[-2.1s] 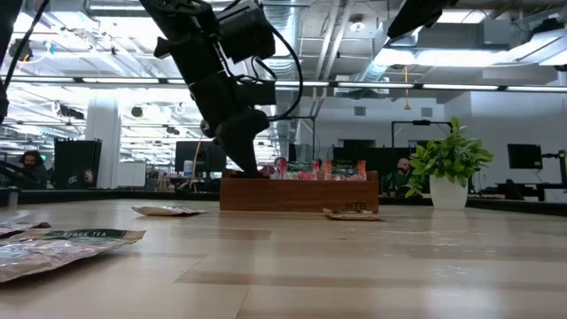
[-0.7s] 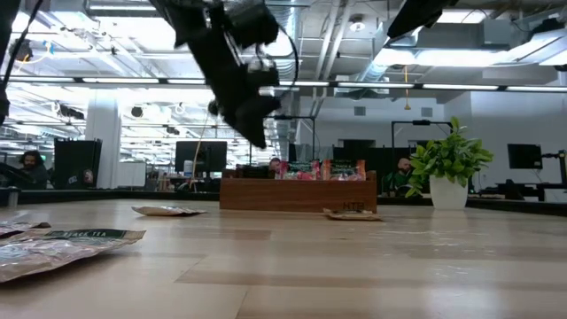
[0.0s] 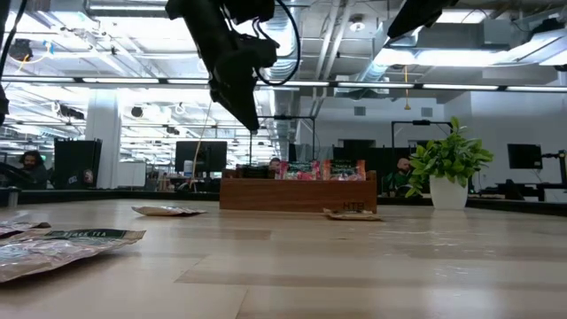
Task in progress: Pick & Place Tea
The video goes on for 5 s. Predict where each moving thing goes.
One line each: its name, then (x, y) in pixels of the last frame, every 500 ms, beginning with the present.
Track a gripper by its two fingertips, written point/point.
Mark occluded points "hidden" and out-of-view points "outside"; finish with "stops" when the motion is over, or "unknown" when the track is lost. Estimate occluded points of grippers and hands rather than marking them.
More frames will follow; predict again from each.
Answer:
brown black tea packet: (253, 181) (253, 181) (253, 181) (253, 180) (253, 180) (253, 179) (253, 170) (256, 167) (254, 166) (256, 175) (257, 176)
robot's left gripper: (256, 128)/(258, 128) (257, 128)/(261, 126) (261, 145)/(263, 148) (259, 162)/(261, 167) (258, 168)/(259, 172) (264, 166)/(264, 166) (269, 150)/(269, 150) (266, 152)/(266, 152) (264, 149)/(264, 149) (266, 160)/(266, 160) (266, 164)/(266, 164)

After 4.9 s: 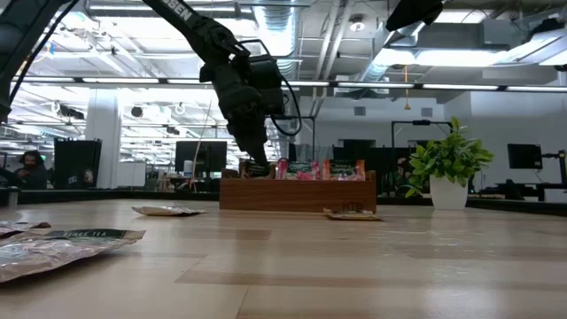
robot's left gripper: (266, 164)/(266, 164) (269, 155)/(269, 155) (262, 150)/(262, 150) (257, 152)/(257, 152) (263, 151)/(263, 151) (259, 158)/(259, 158) (265, 158)/(265, 157) (264, 160)/(263, 157) (250, 130)/(251, 126) (201, 91)/(199, 77) (170, 176)/(168, 171)

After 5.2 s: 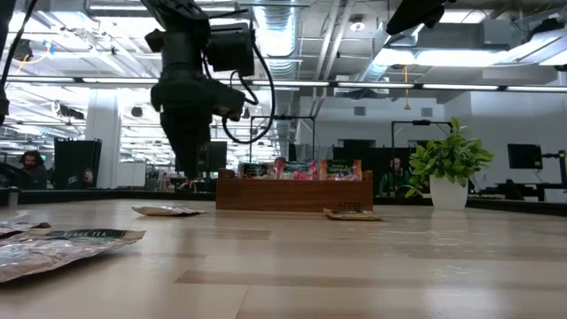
brown black tea packet: (168, 211) (168, 211) (169, 211) (169, 211) (168, 210) (167, 209) (169, 208) (146, 183) (253, 113) (253, 136) (253, 160)
robot's left gripper: (192, 179)/(191, 177) (185, 200)/(184, 203) (194, 184)/(192, 185) (188, 207)/(184, 209) (188, 197)/(185, 198) (178, 221)/(174, 223) (167, 224)/(166, 224) (162, 174)/(162, 174) (253, 98)/(253, 98) (261, 132)/(261, 132) (261, 141)/(261, 141)
robot's right gripper: (389, 30)/(389, 33) (389, 30)/(388, 33) (389, 29)/(388, 32) (390, 25)/(389, 29) (390, 25)/(389, 29) (389, 22)/(388, 26) (391, 21)/(389, 25) (391, 21)/(389, 25) (388, 18)/(387, 23) stops

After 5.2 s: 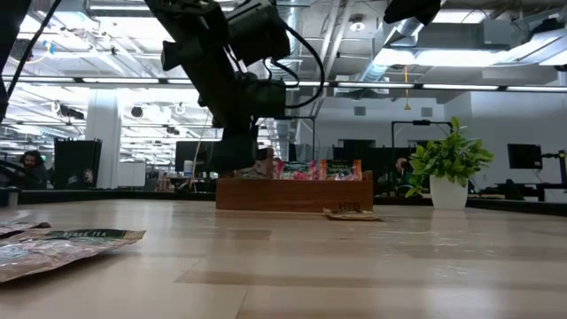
brown black tea packet: (253, 169) (253, 172) (252, 174) (249, 180) stops
robot's left gripper: (258, 149)/(258, 149) (258, 150)/(258, 150) (259, 154)/(259, 154) (260, 154)/(260, 157) (251, 124)/(251, 135) (228, 54)/(229, 60) (95, 51)/(89, 33) (17, 96)/outside (52, 124)/(34, 114) (24, 182)/(4, 178) outside

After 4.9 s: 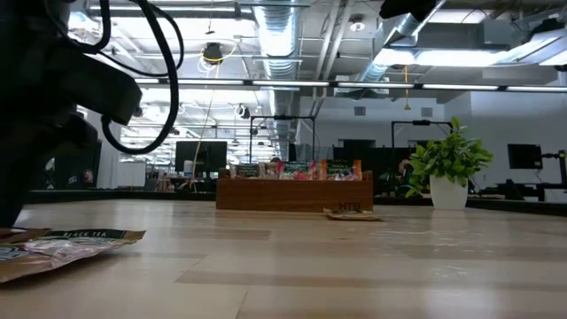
brown black tea packet: (12, 234) (16, 231) (136, 147) (228, 124) (236, 142) (244, 161) (251, 172) (253, 175) (254, 179) (255, 183) (255, 185)
robot's left gripper: outside outside (134, 129)/(134, 129) (222, 107)/(222, 107) (244, 125)/(244, 125) (249, 144)/(249, 144) (250, 150)/(250, 150) (257, 152)/(257, 152) (256, 158)/(256, 158) stops

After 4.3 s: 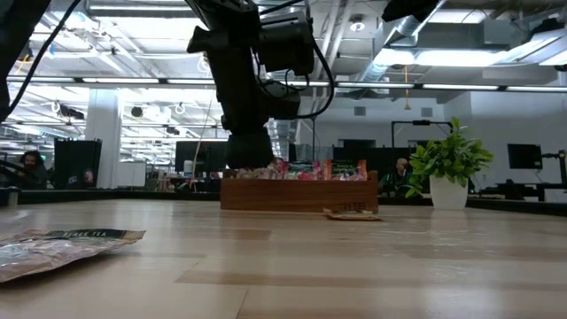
brown black tea packet: (53, 251) (53, 251) (53, 251) (53, 251) (53, 251) (53, 251) (53, 251) (51, 251) (51, 248) (58, 237) (68, 237)
robot's left gripper: (256, 158)/(256, 158) (257, 158)/(257, 158) (256, 151)/(257, 158) (223, 110)/(224, 118) (193, 87)/(188, 79) (149, 142)/(140, 134) (99, 204)/(91, 205) (93, 205)/(83, 206) (72, 248)/(57, 255) (91, 231)/(82, 241) (98, 202)/(92, 208)
robot's right gripper: (386, 16)/(384, 19) (385, 15)/(384, 19) (386, 15)/(384, 19) (385, 14)/(383, 18) (386, 15)/(384, 19) (396, 13)/(393, 17) (405, 3)/(401, 7) stops

